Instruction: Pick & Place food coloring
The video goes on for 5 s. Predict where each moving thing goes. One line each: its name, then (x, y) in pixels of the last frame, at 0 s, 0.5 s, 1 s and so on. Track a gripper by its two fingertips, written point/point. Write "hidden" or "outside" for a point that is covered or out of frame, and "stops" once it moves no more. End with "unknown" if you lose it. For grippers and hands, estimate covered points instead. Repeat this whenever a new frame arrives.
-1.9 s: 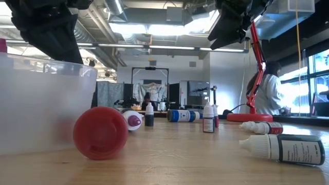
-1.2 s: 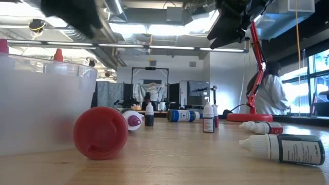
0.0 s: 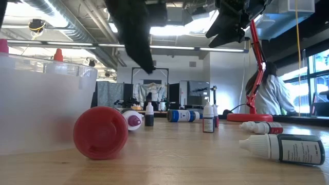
small dark dropper bottle with white cap: (149, 115) (149, 115) (149, 115) (149, 115) (149, 108) (152, 74) (139, 38) (79, 57) (43, 105) (44, 112) (46, 118)
robot's left gripper: (152, 75)/(153, 72) (149, 110)/(150, 111) (153, 108)/(153, 109) (151, 109)/(152, 109) (149, 110)/(150, 110) (153, 97)/(153, 96) (139, 26)/(140, 22) (51, 40)/(51, 35) (47, 94)/(48, 92) (34, 96)/(32, 93) (79, 6)/outside

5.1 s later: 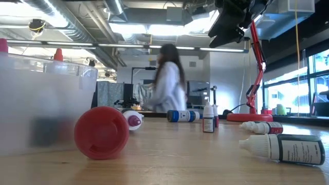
large purple-capped bottle: (129, 119) (129, 119) (129, 119) (129, 119) (129, 119) (134, 119) hidden hidden hidden hidden (2, 4)
robot's left gripper: outside (190, 19)/(193, 9) (188, 80)/(190, 74) (150, 93)/(132, 93) (144, 97)/(124, 96) (143, 122)/(125, 124) (155, 106)/(142, 108) (168, 18)/(168, 9) outside outside outside
robot's right gripper: (208, 37)/(209, 47) (215, 44)/(216, 53) (217, 46)/(218, 55) (216, 46)/(218, 55) (216, 46)/(218, 56) (215, 46)/(219, 56) (216, 46)/(219, 56) (217, 46)/(218, 55) (216, 46)/(216, 54) stops

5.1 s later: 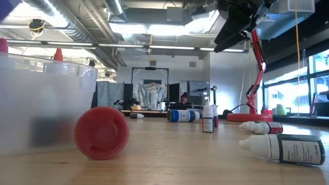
large purple-capped bottle: (2, 4) (22, 25) (63, 2) (74, 1) (82, 1) (85, 0) (89, 0) (76, 18) (59, 42) (42, 65) (41, 81)
robot's left gripper: outside (38, 12)/(39, 1) outside outside outside outside outside outside outside outside outside
robot's right gripper: (214, 44)/(214, 52) (208, 31)/(207, 43) outside outside outside outside outside outside outside (49, 19)/(53, 23) (42, 52)/(48, 51)

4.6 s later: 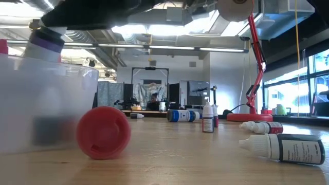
large purple-capped bottle: (39, 69) (42, 84) (45, 95) (46, 95) (46, 95) (46, 95) (46, 95) (41, 96) (35, 96) stops
robot's left gripper: outside outside outside outside outside (43, 47)/(59, 30) (49, 61)/(70, 54) (43, 80)/(63, 79) (45, 80)/(64, 80) (94, 15)/outside outside
robot's right gripper: (47, 22)/(51, 25) (42, 60)/(48, 58) (38, 52)/(45, 50) (40, 6)/(51, 9) (117, 2)/(118, 10) (170, 27)/(172, 30) (180, 14)/(182, 19) (180, 15)/(182, 19) (181, 15)/(183, 19) (195, 22)/(195, 28) (211, 34)/(203, 42)

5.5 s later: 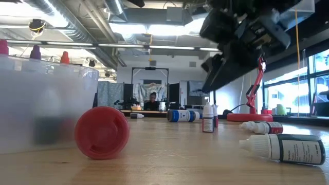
small dropper bottle with red and white label: (208, 118) (206, 118) (204, 119) (203, 114) hidden hidden hidden hidden hidden hidden hidden
robot's left gripper: (144, 5)/outside outside outside outside outside outside outside outside outside outside outside
robot's right gripper: (211, 90)/(203, 93) (210, 116)/(202, 116) (206, 111)/(198, 111) (203, 110)/(200, 110) outside outside outside outside outside (203, 9)/(196, 18) (204, 44)/(200, 49)

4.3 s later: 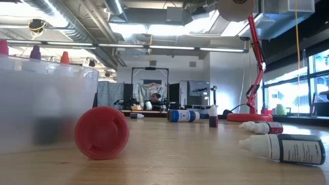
small dropper bottle with red and white label: hidden hidden (11, 27) (8, 69) (5, 107) (5, 120) (5, 123) (5, 126) stops
large red bottle: (102, 133) (106, 133) (110, 133) (107, 133) stops
robot's left gripper: outside outside outside (3, 60)/(6, 54) (11, 82)/(12, 78) (1, 81)/(3, 75) (87, 6)/outside (144, 47)/(146, 41) (143, 84)/(145, 83) (141, 110)/(143, 110) (138, 111)/(141, 112)
robot's right gripper: outside (204, 36)/(200, 42) (199, 46)/(196, 51) (198, 46)/(195, 51) (194, 64)/(193, 67) (194, 71)/(193, 74) (194, 69)/(194, 73) (190, 65)/(192, 71) stops

